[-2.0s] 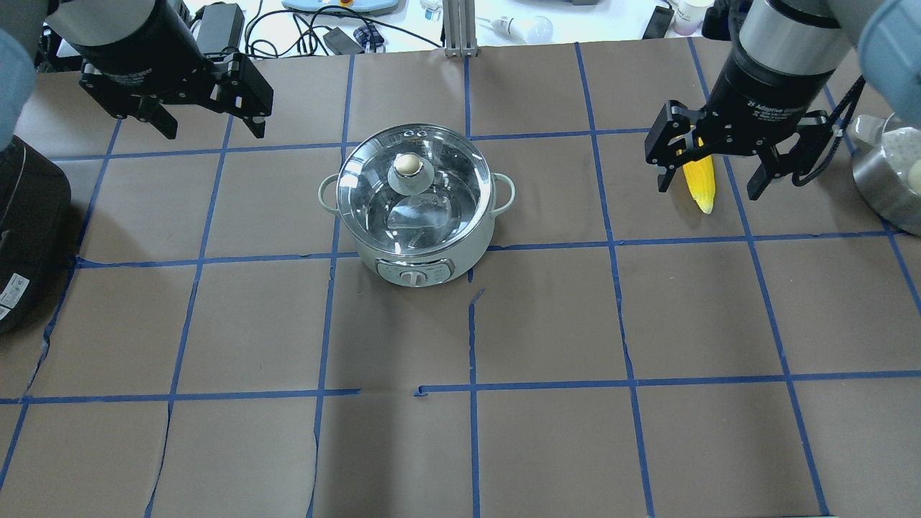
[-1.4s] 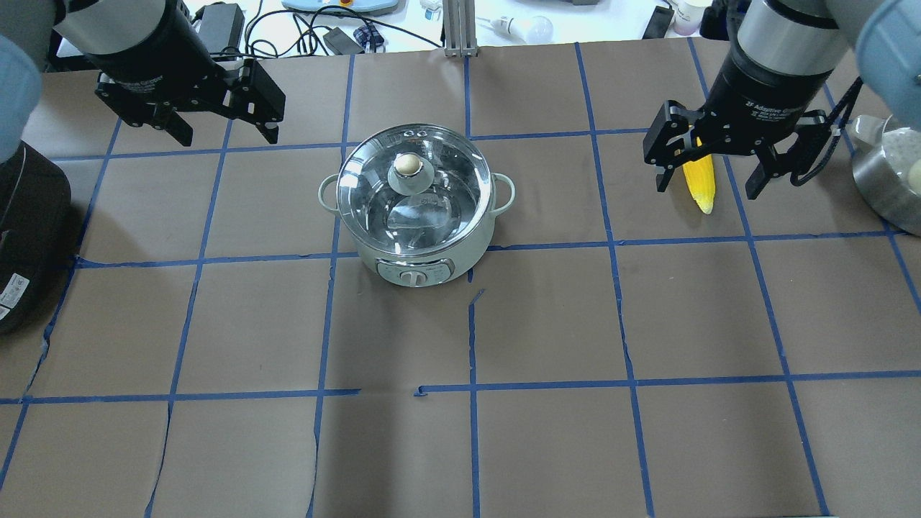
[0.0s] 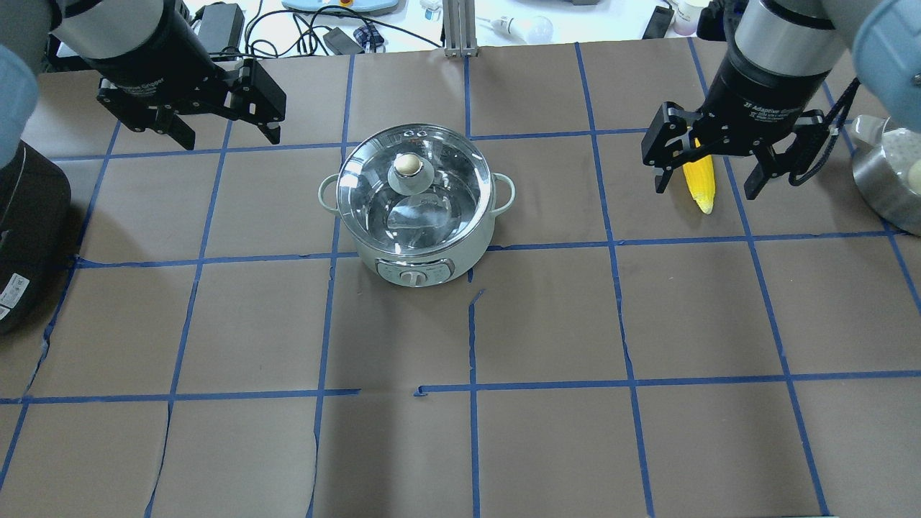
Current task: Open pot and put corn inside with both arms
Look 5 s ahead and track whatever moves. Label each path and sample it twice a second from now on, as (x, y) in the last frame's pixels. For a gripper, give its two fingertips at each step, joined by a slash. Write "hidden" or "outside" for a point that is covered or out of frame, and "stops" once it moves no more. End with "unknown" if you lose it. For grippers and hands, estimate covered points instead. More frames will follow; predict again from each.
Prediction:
robot's left gripper: (200, 144)/(277, 137) (197, 148)/(276, 142) (195, 153)/(274, 146) (197, 154)/(274, 148) (198, 154)/(276, 148) (198, 154)/(276, 148) (197, 155)/(275, 149) (197, 155)/(275, 149) (229, 134)/(303, 127) (336, 138)/(401, 132) (373, 157)/(431, 151)
robot's right gripper: (662, 187)/(743, 193) (664, 187)/(746, 193) (663, 187)/(745, 193) (664, 186)/(746, 192) (664, 186)/(746, 192) (664, 186)/(746, 192) (665, 187)/(747, 193) (665, 187)/(747, 193) (670, 181)/(750, 187) (684, 156)/(755, 157) (700, 127)/(761, 126)

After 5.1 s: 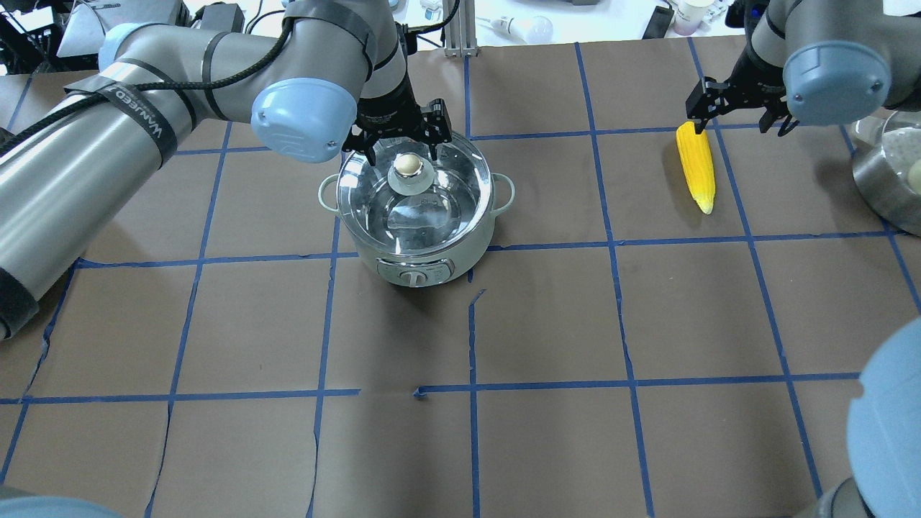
glass pot lid: (414, 189) (414, 191) (409, 174) (326, 163) (258, 181) (217, 217) (189, 243) (186, 252) (190, 257) stops
yellow corn cob: (696, 167) (696, 167) (696, 167) (700, 157) (635, 147) (523, 139) (439, 151) (413, 192) (418, 203) stops
robot's left gripper: (376, 160)/(434, 154) (396, 174)/(428, 171) (394, 157)/(425, 154) (316, 141)/(349, 138) (194, 166)/(224, 163) (160, 216)/(188, 214) (166, 229)/(192, 227) (164, 237)/(190, 236) (163, 241)/(195, 239) (142, 215)/(194, 209) (170, 158)/(236, 155)
robot's right gripper: (700, 128)/(760, 127) (684, 146)/(735, 141) (675, 161)/(722, 154) (684, 165)/(709, 162) (672, 129)/(696, 127) (532, 100)/(556, 96) (413, 148)/(434, 143) (402, 185)/(436, 176) (436, 152)/(492, 139) (530, 119)/(592, 111) (607, 110)/(677, 107)

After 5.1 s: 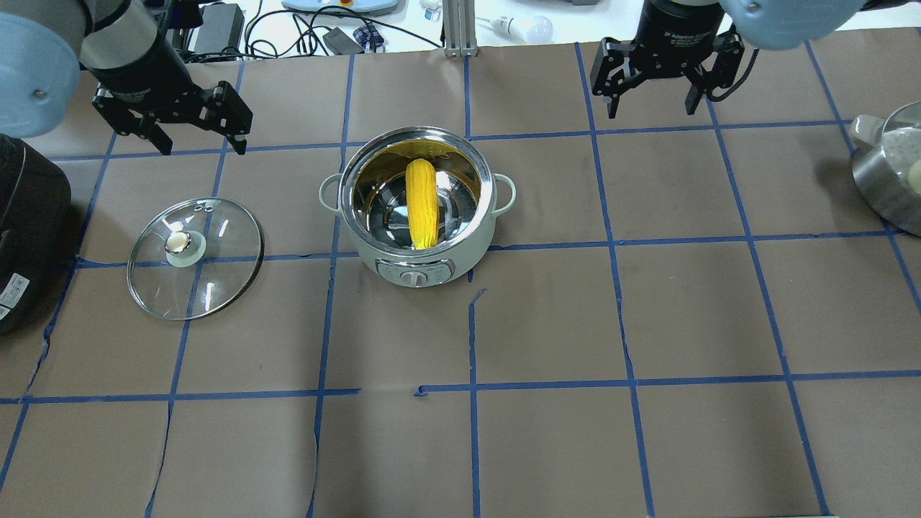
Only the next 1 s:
robot's left gripper: (175, 151)/(243, 150) (198, 134)/(273, 136) (201, 130)/(277, 133)
robot's right gripper: (614, 115)/(685, 111) (635, 159)/(710, 153) (642, 171)/(721, 167)

